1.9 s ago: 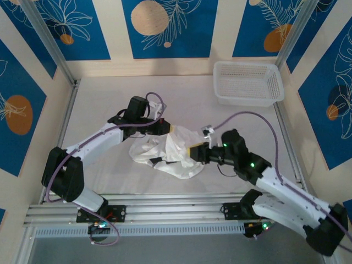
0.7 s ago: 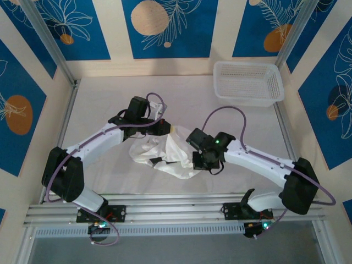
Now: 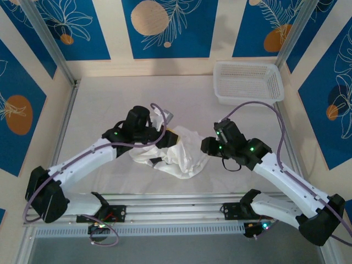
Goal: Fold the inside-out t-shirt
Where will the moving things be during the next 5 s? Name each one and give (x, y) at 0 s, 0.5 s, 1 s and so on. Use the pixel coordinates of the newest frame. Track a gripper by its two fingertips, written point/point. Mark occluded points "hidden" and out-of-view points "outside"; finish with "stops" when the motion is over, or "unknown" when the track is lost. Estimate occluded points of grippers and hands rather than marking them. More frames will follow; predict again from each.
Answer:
white t-shirt: (171, 151) (172, 151) (172, 151) (172, 151) (174, 148) (178, 142) (174, 127) (164, 106) (170, 121) (179, 135) (178, 136)
robot's left gripper: (174, 134)/(179, 138) (168, 133)/(174, 137) (168, 132)/(174, 136) (168, 131)/(174, 136) (166, 132)/(173, 136) (174, 157)/(186, 167) (172, 151)/(172, 151) (138, 72)/(139, 72) (149, 96)/(157, 97) (133, 128)/(141, 127) (138, 132)/(141, 132)
robot's right gripper: (203, 145)/(209, 146) (192, 135)/(199, 140) (183, 133)/(189, 141) (186, 137)/(186, 137) (190, 113)/(191, 113) (196, 97)/(196, 97) (202, 101)/(203, 101) (216, 83)/(217, 83) (223, 87)/(224, 87) (221, 129)/(222, 129) (216, 129)/(216, 129)

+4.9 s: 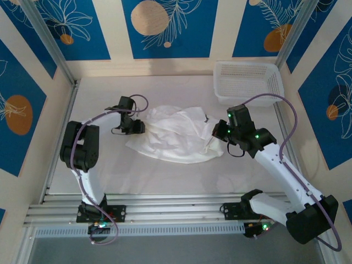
white t-shirt: (178, 136) (178, 135) (182, 137) (181, 143) (178, 149) (177, 149) (177, 149) (177, 149) (186, 128) (196, 103) (196, 102)
robot's left gripper: (136, 132)/(142, 131) (136, 121)/(136, 121) (112, 99)/(112, 99) (112, 142)/(120, 140) (125, 146)/(130, 144) (125, 155)/(132, 153) (128, 152)/(132, 151) (130, 152)/(132, 152) (127, 136)/(127, 136) (63, 46)/(64, 46) (45, 48)/(45, 48)
robot's right gripper: (216, 129)/(216, 129) (221, 119)/(221, 119) (255, 92)/(255, 92) (248, 127)/(248, 127) (231, 129)/(231, 129) (230, 129)/(230, 129) (229, 129)/(230, 129) (229, 129)/(229, 129) (234, 116)/(234, 116) (315, 36)/(315, 36) (334, 6)/(334, 6)

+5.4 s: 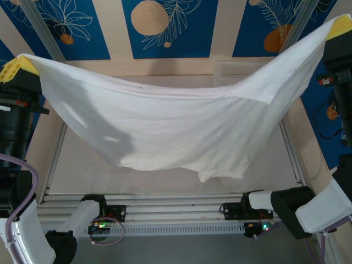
white t-shirt: (190, 114) (185, 129) (179, 144) (177, 151) (177, 151) (175, 147) (173, 136) stops
robot's left gripper: (25, 55)/(26, 55) (68, 46)/(69, 46) (95, 71)/(111, 68) (123, 103)/(130, 101) (129, 133)/(129, 133) (130, 126)/(130, 126) (126, 111)/(127, 111) (128, 113)/(135, 111) (148, 140)/(155, 140) (146, 141)/(154, 141) (133, 143)/(142, 142)
robot's right gripper: (342, 16)/(343, 16) (270, 7)/(270, 8) (215, 42)/(232, 47) (237, 72)/(253, 75) (212, 137)/(212, 137) (206, 136)/(206, 136) (202, 123)/(202, 123) (220, 148)/(222, 151) (220, 169)/(223, 171) (209, 154)/(210, 155) (222, 156)/(225, 160)

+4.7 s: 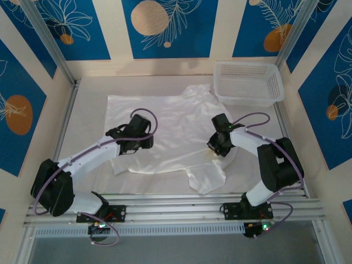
white t-shirt: (173, 135) (173, 135) (173, 135) (172, 133) (171, 129) stops
robot's right gripper: (212, 149)/(214, 150) (220, 174)/(226, 177) (211, 179)/(211, 179) (198, 162)/(198, 162) (193, 145)/(199, 147) (195, 167)/(205, 168) (194, 169)/(202, 166) (198, 159)/(199, 159) (196, 129)/(204, 127) (210, 168)/(212, 169) (202, 169)/(206, 171)

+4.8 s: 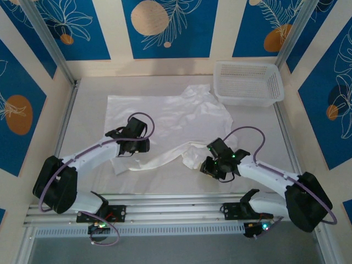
white t-shirt: (171, 129) (171, 129) (171, 129) (170, 129) (169, 128) (170, 128) (172, 126) (179, 119) stops
robot's left gripper: (137, 146)/(146, 146) (136, 146)/(146, 146) (136, 146)/(146, 146) (135, 146)/(144, 146) (110, 160)/(119, 158) (119, 166)/(126, 164) (115, 153)/(115, 153) (110, 123)/(112, 123) (111, 113)/(116, 112) (125, 138)/(131, 136) (126, 139)/(130, 138)
robot's right gripper: (203, 170)/(208, 173) (199, 165)/(204, 167) (198, 162)/(203, 164) (204, 156)/(204, 156) (210, 137)/(210, 137) (212, 139)/(212, 139) (224, 130)/(225, 131) (244, 118)/(245, 118) (239, 118)/(240, 119) (234, 120)/(235, 120) (235, 122)/(235, 122)

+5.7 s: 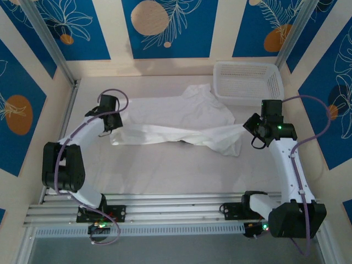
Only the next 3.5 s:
white t-shirt: (178, 120) (178, 120) (178, 120) (178, 120) (178, 120) (178, 120) (178, 120) (180, 97)
robot's left gripper: (112, 124)/(112, 124) (120, 107)/(124, 106) (120, 105)/(124, 105) (127, 111)/(133, 111) (127, 112)/(134, 111) (129, 113)/(133, 113) (130, 112)/(131, 112) (114, 73)/(114, 73)
robot's right gripper: (252, 126)/(253, 126) (250, 123)/(250, 123) (246, 121)/(246, 121) (245, 121)/(245, 121) (244, 121)/(245, 121) (244, 121)/(244, 121) (243, 121)/(243, 121) (264, 77)/(264, 78)

